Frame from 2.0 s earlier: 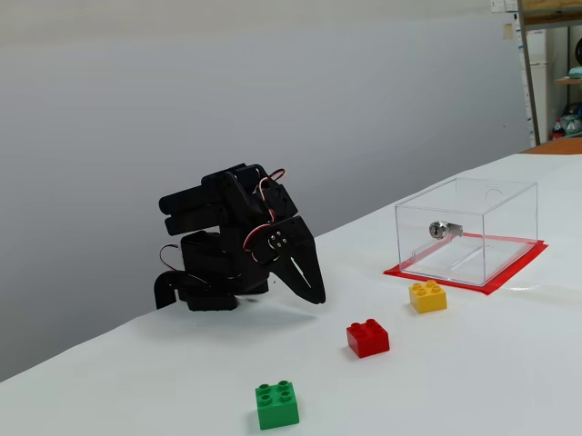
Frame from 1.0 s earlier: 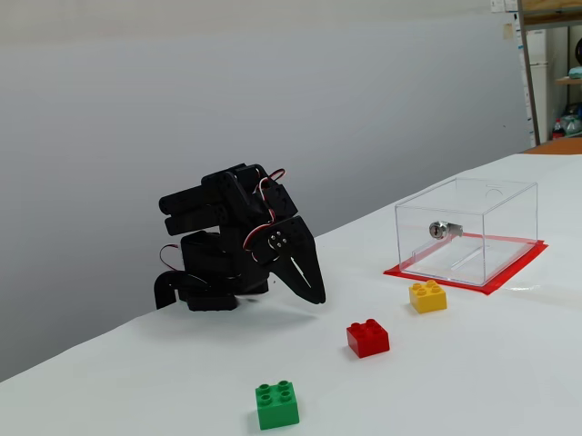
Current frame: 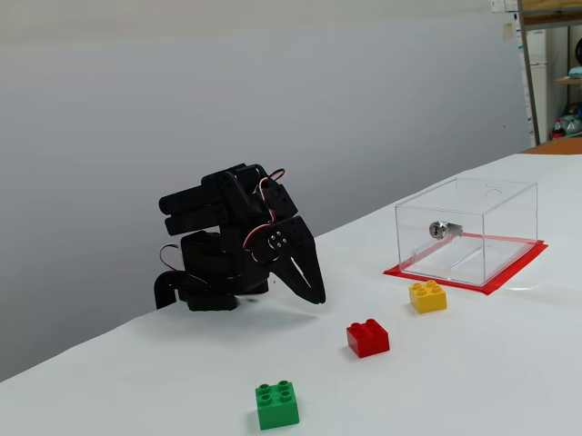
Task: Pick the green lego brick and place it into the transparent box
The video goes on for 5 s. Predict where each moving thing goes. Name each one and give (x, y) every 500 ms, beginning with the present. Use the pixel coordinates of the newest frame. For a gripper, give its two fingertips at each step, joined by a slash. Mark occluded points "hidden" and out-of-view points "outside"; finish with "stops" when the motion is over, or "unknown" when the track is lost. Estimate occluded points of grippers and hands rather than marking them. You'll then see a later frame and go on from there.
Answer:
gripper: (321, 306)/(321, 306) (321, 306)/(321, 306) (315, 278)/(315, 278) (311, 258)/(311, 258) (297, 301)/(297, 301) (297, 328)/(297, 328) (293, 351)/(254, 360) (296, 352)/(223, 368) (303, 379)/(228, 395) (304, 401)/(231, 416) (304, 404)/(230, 420)

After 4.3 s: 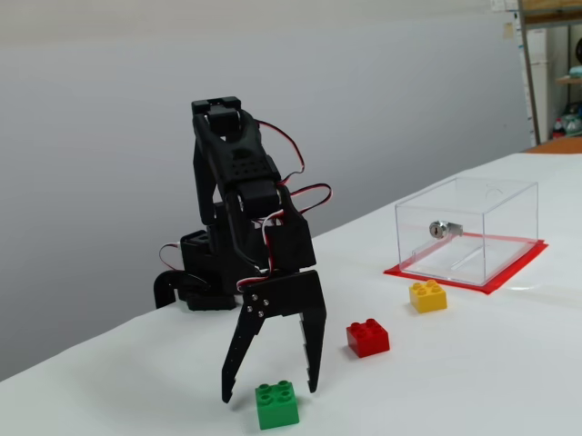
green lego brick: (276, 405) (281, 404) (286, 404) (290, 388) (293, 312) (295, 235) (352, 164) (380, 138) (402, 139) (428, 150) (456, 162)
gripper: (302, 391)/(229, 406) (304, 404)/(230, 420) (301, 410)/(267, 417) (302, 408)/(271, 414) (299, 348)/(267, 356) (312, 260)/(282, 270) (373, 187)/(350, 197) (406, 145)/(398, 154) (410, 147)/(410, 155) (423, 153)/(429, 160) (444, 168)/(450, 175)

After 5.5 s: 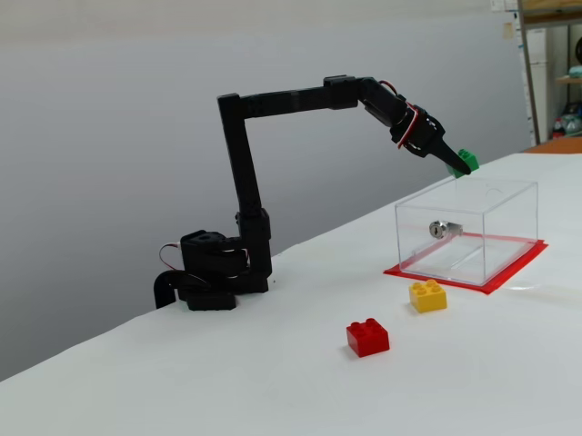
green lego brick: (463, 163) (476, 229) (474, 237) (472, 244) stops
gripper: (446, 168)/(454, 174) (446, 168)/(458, 177) (446, 168)/(458, 177) (452, 152)/(452, 152) (439, 151)/(439, 151) (403, 159)/(403, 159) (356, 188)/(356, 188) (342, 229)/(342, 229) (353, 266)/(353, 266) (357, 282)/(357, 282) (329, 304)/(329, 304)

